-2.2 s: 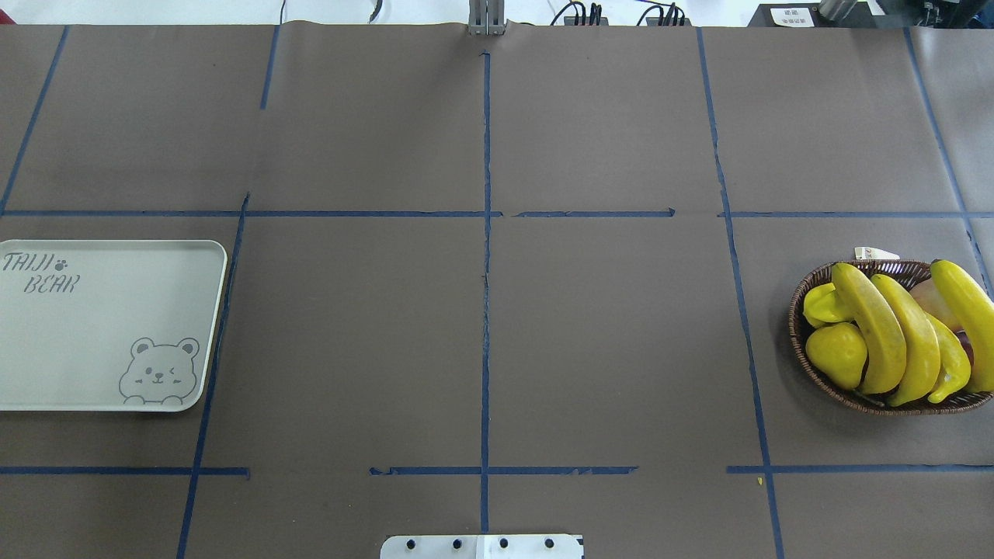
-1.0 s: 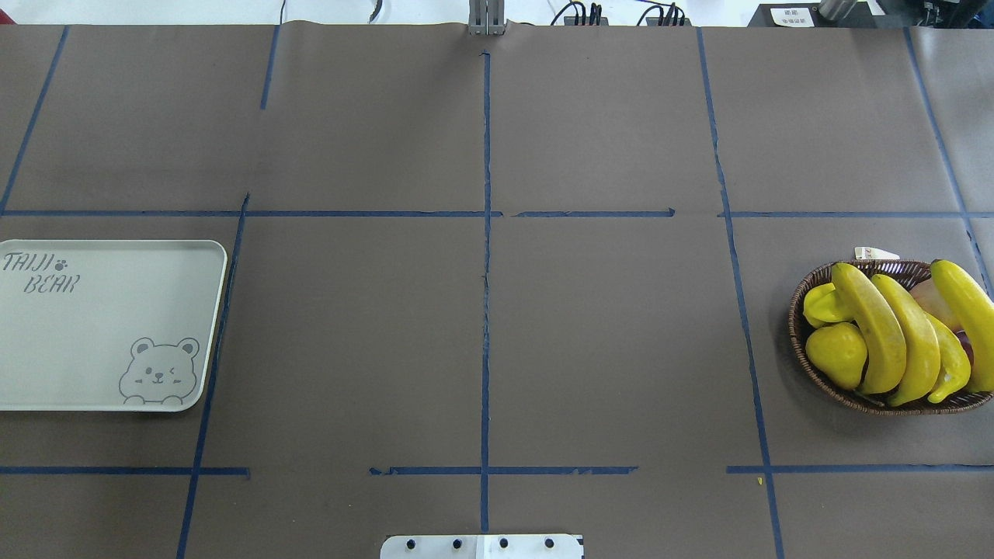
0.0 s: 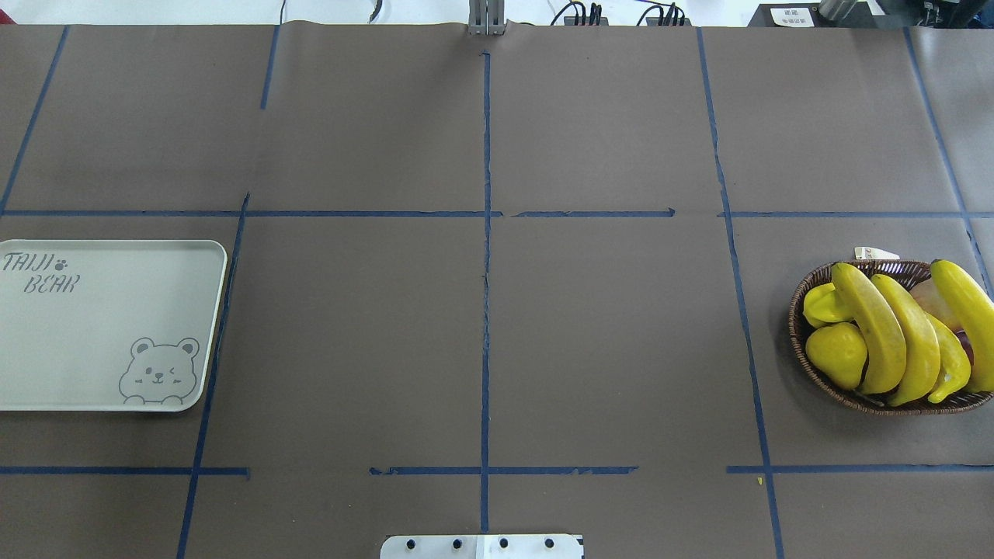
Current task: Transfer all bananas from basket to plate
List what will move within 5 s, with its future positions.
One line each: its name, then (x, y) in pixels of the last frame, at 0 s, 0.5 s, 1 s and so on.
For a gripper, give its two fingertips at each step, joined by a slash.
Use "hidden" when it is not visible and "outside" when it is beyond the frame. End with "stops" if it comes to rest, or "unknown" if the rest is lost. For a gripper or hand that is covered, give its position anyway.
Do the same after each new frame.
robot's right gripper: outside outside outside outside outside (982, 333)/outside (965, 334)/outside (964, 338)/outside (963, 342)/outside (974, 342)/outside outside

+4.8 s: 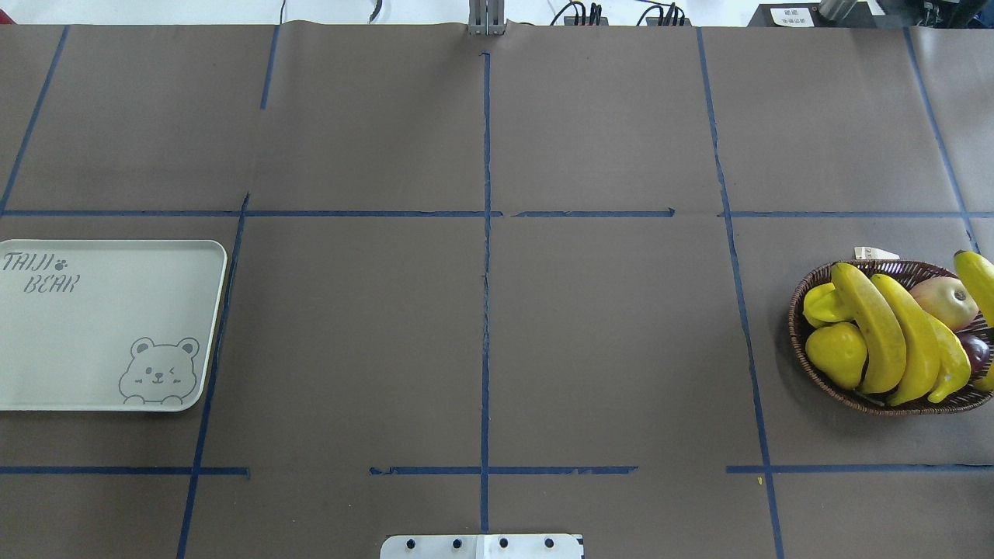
smooth yellow banana: (989, 312) hidden hidden (884, 152) (727, 180) (624, 215) (552, 250) (502, 279) (491, 290) stops
robot's left gripper: outside outside outside outside (98, 167)/(148, 154) (241, 164)/(288, 141) (356, 175)/(392, 131) (452, 226)/(488, 175) (476, 260)/(514, 211) (487, 264)/(515, 230) (490, 257)/(507, 237)
robot's right gripper: (990, 338)/outside outside outside (859, 159)/(887, 160) (699, 193)/(725, 199) (603, 230)/(628, 237) (542, 267)/(567, 271) (480, 299)/(507, 302) (471, 302)/(499, 305) (471, 301)/(498, 304) (463, 299)/(511, 304)

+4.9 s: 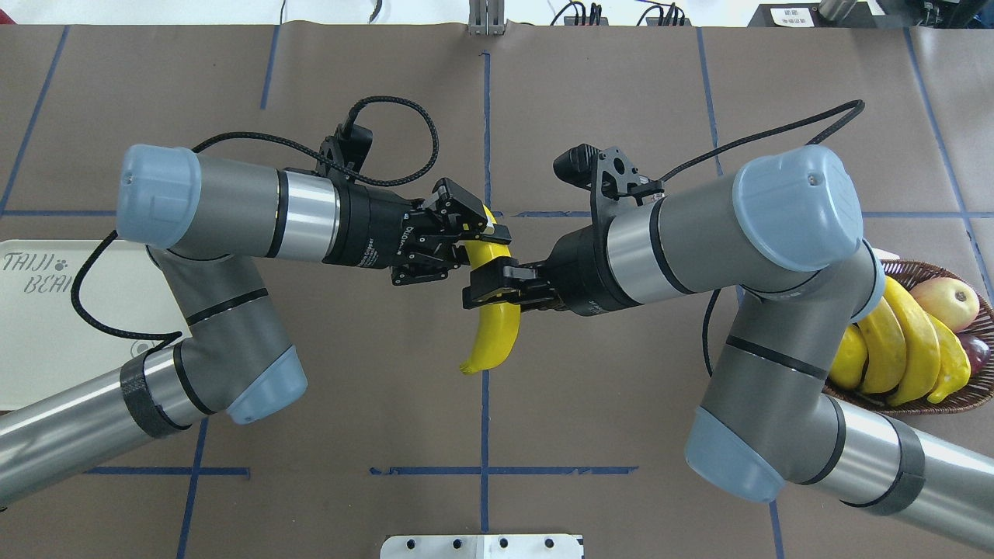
smooth yellow banana: (494, 292) (468, 282) (352, 275) (171, 286) (54, 294) (31, 303) (30, 312) stops
robot's left gripper: (491, 258)/(508, 238) (471, 249)/(487, 229) (367, 233)/(386, 220) (176, 256)/(199, 252) (50, 262)/(74, 257) (22, 280)/(47, 276) (7, 283)/(51, 278) (3, 258)/(61, 246) (22, 235)/(77, 217) (26, 231)/(81, 213) (32, 228)/(87, 209)
robot's right gripper: (466, 300)/(506, 304) (463, 289)/(525, 297) (506, 255)/(570, 270) (544, 231)/(608, 249) (557, 224)/(620, 244) (558, 223)/(621, 243) (564, 217)/(627, 238) (652, 206)/(715, 230) (769, 265)/(833, 267) (818, 289)/(880, 277) (839, 307)/(899, 293)

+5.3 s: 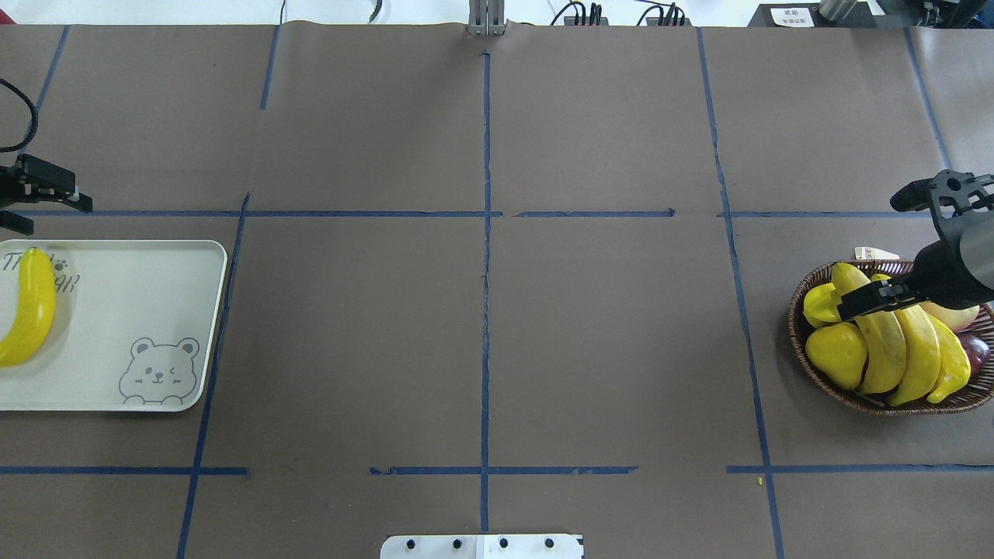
speckled yellow banana: (874, 326) (874, 326) (874, 326) (874, 326) (872, 327) (870, 330) (867, 333) (863, 322) (842, 304) (728, 280) (591, 287)
robot's left gripper: (34, 227)/(89, 207) (35, 227)/(89, 207) (34, 227)/(88, 207) (33, 228)/(87, 208) (32, 228)/(87, 209) (32, 228)/(87, 209) (32, 228)/(87, 208) (32, 228)/(87, 208) (34, 227)/(89, 208) (63, 211)/(116, 189) (203, 202)/(251, 173)
robot's right gripper: (840, 313)/(894, 302) (846, 319)/(898, 309) (849, 321)/(895, 312) (851, 322)/(894, 314) (852, 322)/(888, 316) (856, 324)/(883, 319) (852, 327)/(877, 323) (855, 318)/(879, 315) (835, 294)/(858, 291) (706, 261)/(730, 261) (577, 275)/(604, 279)

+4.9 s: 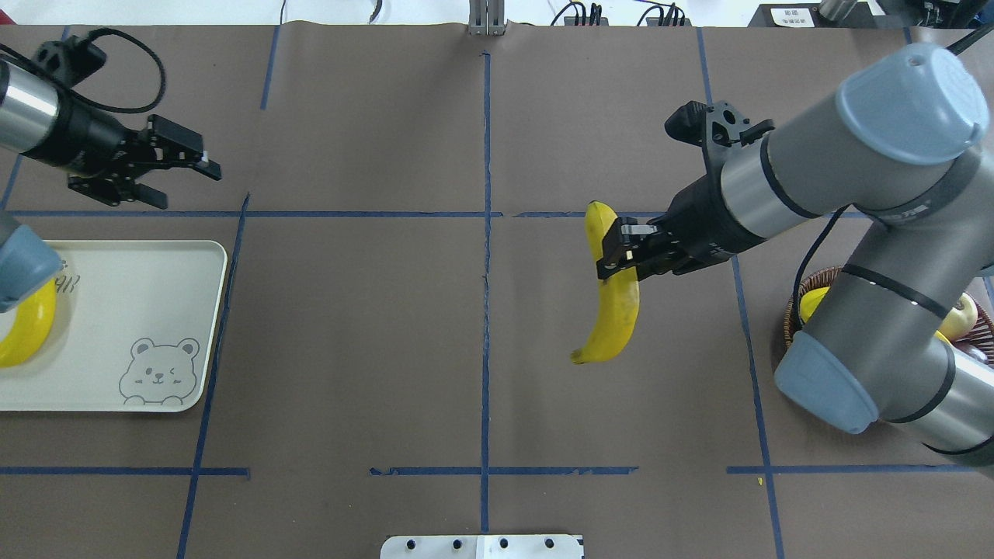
speckled yellow banana: (612, 286) (543, 295) (507, 305) (485, 316) (481, 321) (479, 318) (477, 314) (416, 303) (265, 297) (136, 307) (97, 329)
robot's left gripper: (169, 200)/(218, 174) (292, 208)/(335, 167) (393, 247)/(439, 203) (450, 273)/(498, 230) (468, 284)/(511, 247) (484, 278)/(502, 263) (482, 277)/(500, 262) (431, 260)/(449, 247) (284, 240)/(303, 232) (144, 276)/(165, 270) (101, 301)/(123, 295)
robot's right gripper: (598, 272)/(625, 275) (523, 281)/(551, 286) (490, 295)/(520, 299) (470, 306)/(501, 310) (465, 309)/(496, 312) (462, 306)/(503, 312) (448, 298)/(520, 313) (458, 287)/(530, 303) (487, 269)/(556, 287) (505, 266)/(572, 284) (511, 266)/(578, 284)

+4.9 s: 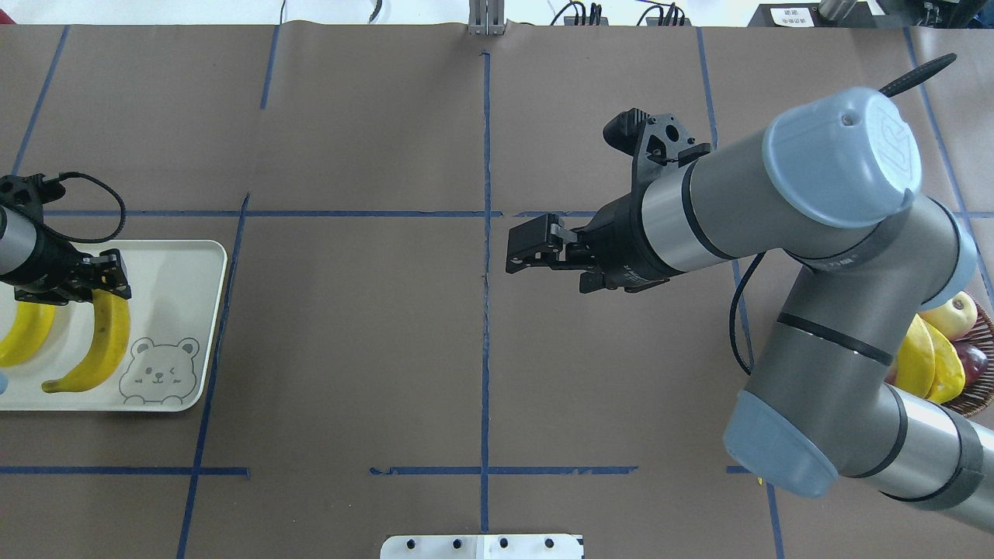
speckled yellow banana: (101, 329) (83, 329) (71, 328) stops
robot's left gripper: (107, 299)/(128, 293) (87, 298)/(109, 292) (71, 296)/(102, 291) (57, 278)/(117, 266) (93, 245)/(150, 226) (198, 268)/(254, 248) (264, 287)/(319, 268) stops
robot's right gripper: (510, 265)/(577, 284) (512, 266)/(579, 284) (512, 266)/(579, 285) (526, 259)/(593, 279) (643, 257)/(705, 277) (752, 298)/(816, 309) (843, 314)/(906, 315) (889, 319)/(949, 319) (895, 337)/(956, 338) (882, 367)/(942, 366) (892, 375)/(953, 375)

